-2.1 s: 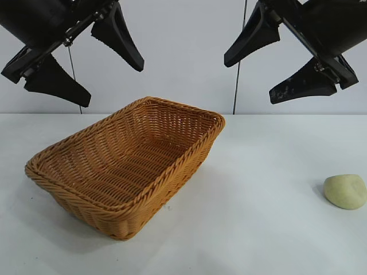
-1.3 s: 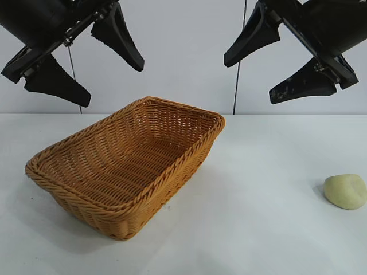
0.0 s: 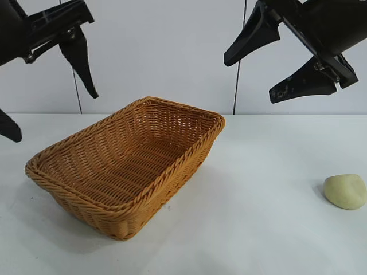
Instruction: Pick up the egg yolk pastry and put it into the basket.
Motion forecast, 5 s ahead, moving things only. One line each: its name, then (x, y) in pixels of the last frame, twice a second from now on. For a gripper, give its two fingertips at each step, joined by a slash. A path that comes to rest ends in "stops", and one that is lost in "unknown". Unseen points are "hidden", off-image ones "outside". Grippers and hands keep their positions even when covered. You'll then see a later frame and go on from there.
wicker basket: (126, 165) (126, 165) (126, 165) (126, 165) (128, 164) (139, 160) (151, 149) (156, 137) (159, 143) (169, 170) (171, 178)
left gripper: (19, 139)/(96, 97) (16, 175)/(83, 128) (31, 199)/(92, 152) (46, 223)/(100, 175) (57, 233)/(98, 193) (74, 205)/(82, 187) (67, 175)/(77, 162) (63, 149)/(77, 145) (66, 149)/(82, 146) (82, 174)/(96, 172) (82, 176)/(103, 172)
right gripper: (226, 64)/(271, 100) (227, 64)/(272, 100) (227, 65)/(272, 101) (227, 66)/(272, 101) (227, 66)/(272, 101) (228, 68)/(273, 102) (230, 71)/(276, 103) stops

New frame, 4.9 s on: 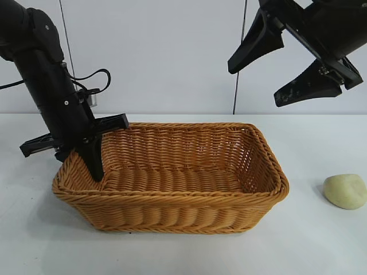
left gripper: (85, 182)/(99, 180) (73, 157)/(118, 145) (43, 104)/(97, 93) (2, 102)/(29, 94) outside outside outside outside outside outside outside
right gripper: (230, 71)/(276, 103) (230, 71)/(276, 103) (230, 71)/(276, 103) (230, 71)/(276, 103) (230, 71)/(276, 103) (230, 71)/(276, 104) (230, 71)/(276, 104) (285, 75)/(339, 91) (330, 101)/(366, 107) (325, 158)/(366, 164) (325, 182)/(366, 187)

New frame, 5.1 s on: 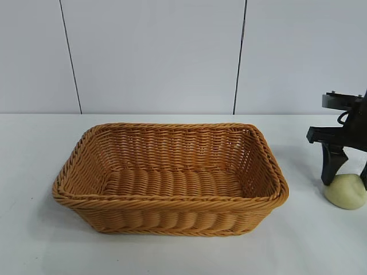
pale yellow egg yolk pastry: (345, 191) (349, 143) (292, 108) (201, 120) (175, 178) (175, 182) stops
right gripper: (326, 184)/(366, 189) (341, 140)/(365, 134) (284, 106)/(307, 97) (193, 119)/(215, 108) (165, 171)/(188, 162) (164, 137)/(216, 131) (248, 105)/(300, 102) (317, 79)/(366, 78) (323, 77)/(366, 77) outside outside

